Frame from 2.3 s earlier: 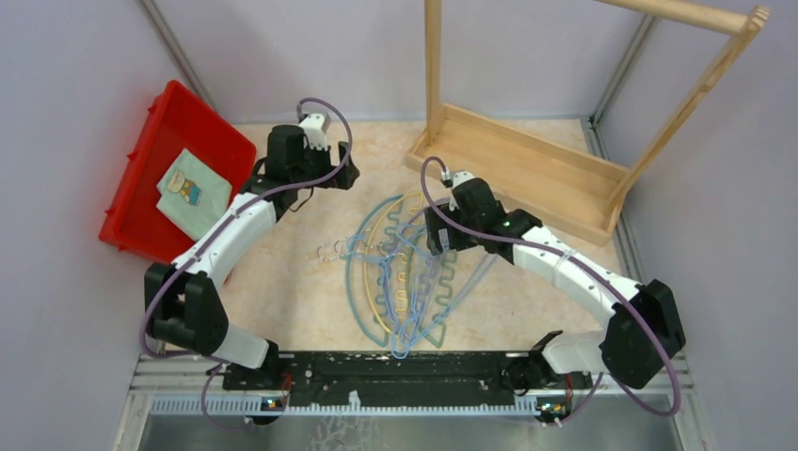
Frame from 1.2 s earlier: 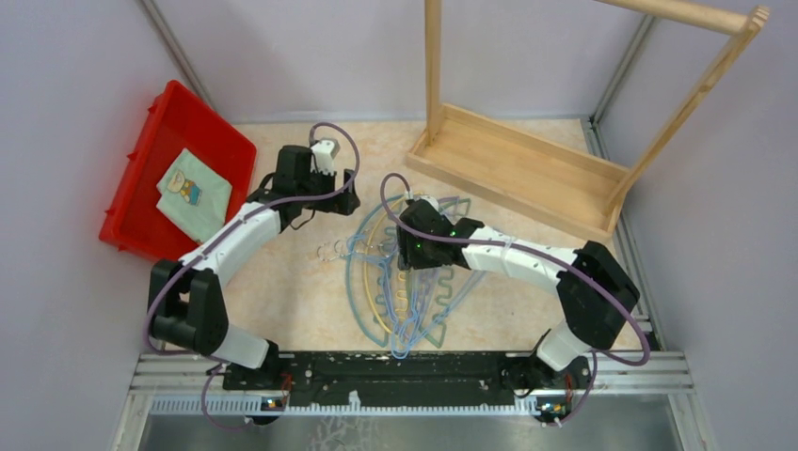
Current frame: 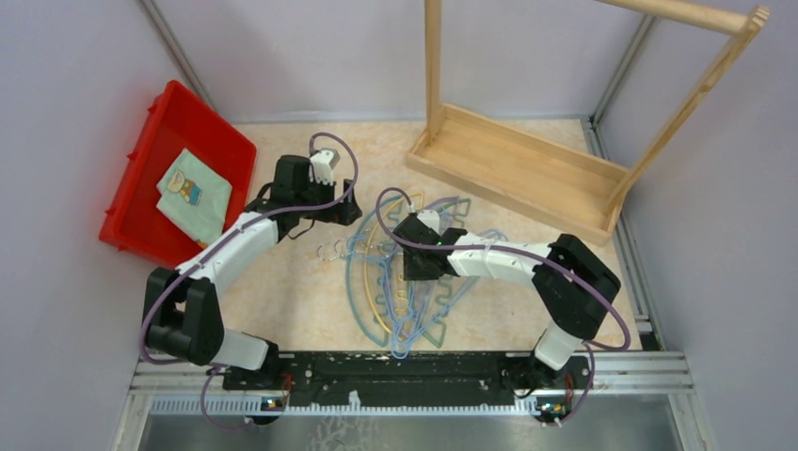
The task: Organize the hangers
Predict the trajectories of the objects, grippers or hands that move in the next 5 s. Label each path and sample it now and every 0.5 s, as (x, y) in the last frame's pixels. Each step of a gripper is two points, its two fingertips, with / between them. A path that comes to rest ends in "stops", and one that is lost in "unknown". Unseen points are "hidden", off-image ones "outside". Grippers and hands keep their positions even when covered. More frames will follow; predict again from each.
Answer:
light blue wire hanger: (436, 277) (429, 271) (422, 262) (434, 228) (499, 100) (532, 61) (581, 63) (598, 69) (586, 74) (601, 70) (586, 74)
robot's right gripper: (409, 275)/(418, 275) (414, 277)/(416, 277) (411, 274)/(412, 274) (423, 235)/(423, 235) (476, 100)/(476, 100) (518, 51)/(518, 51) (572, 47)/(572, 47) (574, 69)/(588, 78) (575, 100)/(607, 120) (569, 137)/(597, 143) (442, 203)/(460, 197)

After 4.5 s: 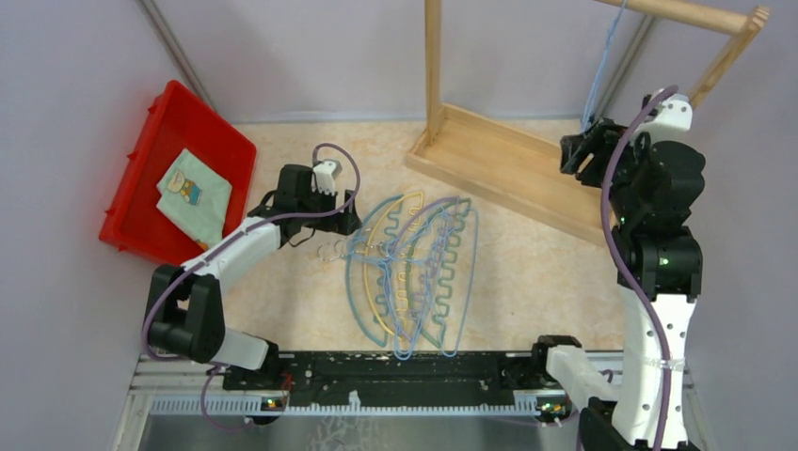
light blue wire hanger: (602, 70) (585, 75) (595, 77) (590, 76) (592, 79) (592, 80) (590, 77) (598, 80) stops
light blue wire hanger: (450, 274) (450, 274) (450, 274) (450, 274) (450, 271) (451, 264) (432, 153) (469, 69) (518, 51) (546, 62) (546, 64)
robot's right gripper: (566, 136)/(593, 142) (435, 210)/(452, 202) (424, 283)/(439, 277) (426, 297)/(439, 293) (429, 299)/(437, 296) (435, 288)/(435, 287) (414, 164)/(414, 164) (450, 73)/(450, 73) (494, 42)/(495, 42) (518, 60)/(518, 60) (516, 68)/(530, 79)

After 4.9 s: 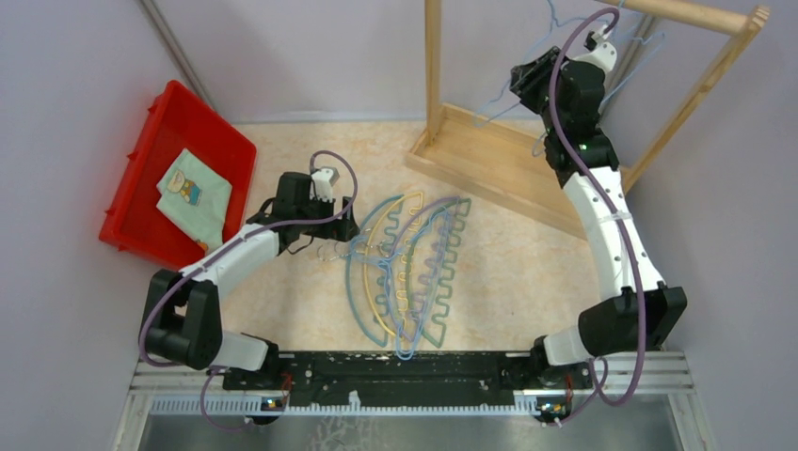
light blue wire hanger: (551, 65) (528, 60) (545, 66) (535, 67) stops
light blue wire hanger: (411, 274) (411, 274) (411, 274) (411, 274) (411, 273) (411, 247) (424, 152) (463, 81) (491, 55) (500, 71) (505, 66)
robot's left gripper: (330, 225)/(359, 231) (331, 227)/(359, 232) (330, 227)/(359, 229) (316, 234)/(345, 230) (308, 233)/(336, 226) stops
robot's right gripper: (516, 68)/(528, 78) (462, 99)/(482, 102) (397, 256)/(407, 251) (389, 280)/(398, 276) (389, 293)/(395, 291) (396, 281)/(397, 281) (420, 159)/(420, 159) (442, 64)/(442, 64) (470, 53)/(470, 53) (484, 72)/(484, 73) (474, 70)/(475, 70)

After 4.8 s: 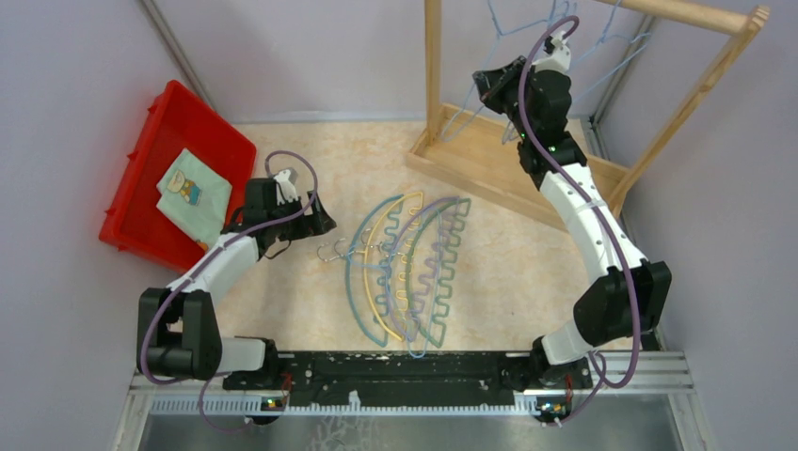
light blue wire hanger: (503, 74) (509, 55) (519, 48) (517, 53) (503, 53) (500, 55) (492, 55) (492, 55) (494, 56) stops
light blue wire hanger: (398, 277) (398, 277) (398, 277) (398, 277) (398, 277) (398, 277) (398, 277) (395, 267) (389, 248) (358, 168) (412, 107)
robot's right gripper: (478, 74)/(478, 74) (476, 52)/(476, 52) (497, 43)/(497, 43) (496, 59)/(510, 72) (466, 70)/(492, 74) (374, 247)/(390, 238) (386, 299)/(397, 292) (388, 305)/(391, 303) (388, 272)/(389, 271) (344, 196)/(345, 196) (400, 126)/(401, 126)

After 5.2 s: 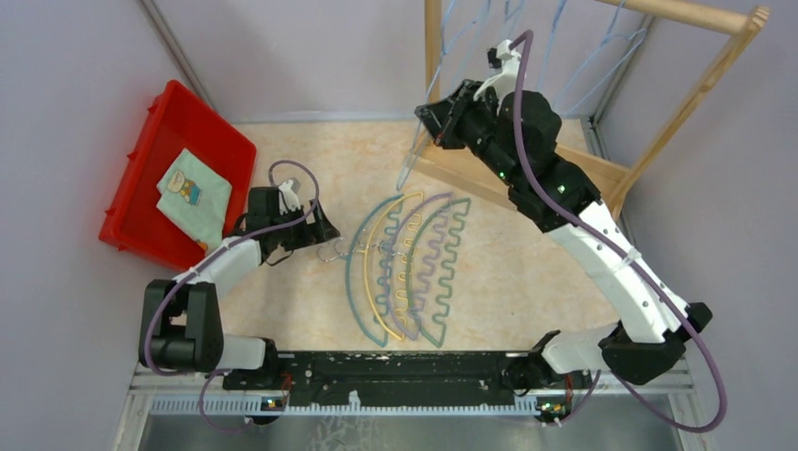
light blue wire hanger: (595, 76) (597, 74) (597, 74) (597, 75) (601, 79) (601, 79) (591, 73) (595, 76) (600, 78) (621, 86) (635, 88)
light blue wire hanger: (547, 70) (545, 68) (546, 68) (547, 72) (575, 76) (593, 78) (587, 73) (590, 74) (595, 76) (617, 85) (631, 86)
light blue wire hanger: (499, 59) (500, 60) (508, 61) (528, 66) (564, 73) (587, 77) (580, 72) (586, 73) (588, 74) (610, 83) (627, 85)
light blue wire hanger: (438, 87) (447, 59) (465, 35) (502, 47) (549, 64) (578, 74) (572, 67) (570, 57) (578, 71) (610, 84) (625, 86)
robot's right gripper: (419, 108)/(419, 108) (425, 70)/(425, 71) (438, 39)/(438, 39) (475, 52)/(476, 52) (535, 63)/(535, 63) (556, 83)/(556, 83) (548, 73)/(548, 73) (540, 54)/(540, 54) (551, 72)/(552, 72) (595, 90)/(595, 91) (596, 96)/(602, 103)

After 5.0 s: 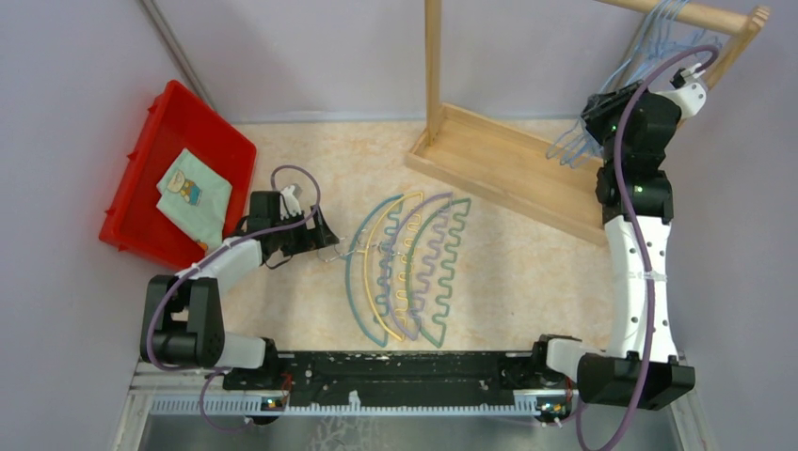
light blue wire hanger: (628, 85) (622, 85) (620, 85) (622, 87) (623, 88) (619, 87) stops
purple plastic wavy hanger: (415, 260) (415, 260) (415, 260) (415, 260) (415, 260) (415, 260) (415, 260) (413, 258) (415, 238) (441, 151) (465, 72)
robot's right gripper: (595, 96)/(602, 104) (588, 94)/(603, 110) (616, 85)/(638, 99) (480, 96)/(496, 95) (430, 149)/(444, 146) (388, 263)/(396, 258) (378, 276)/(391, 271) (381, 279)/(389, 277) (388, 272)/(388, 272) (403, 172)/(403, 172) (426, 67)/(427, 67)

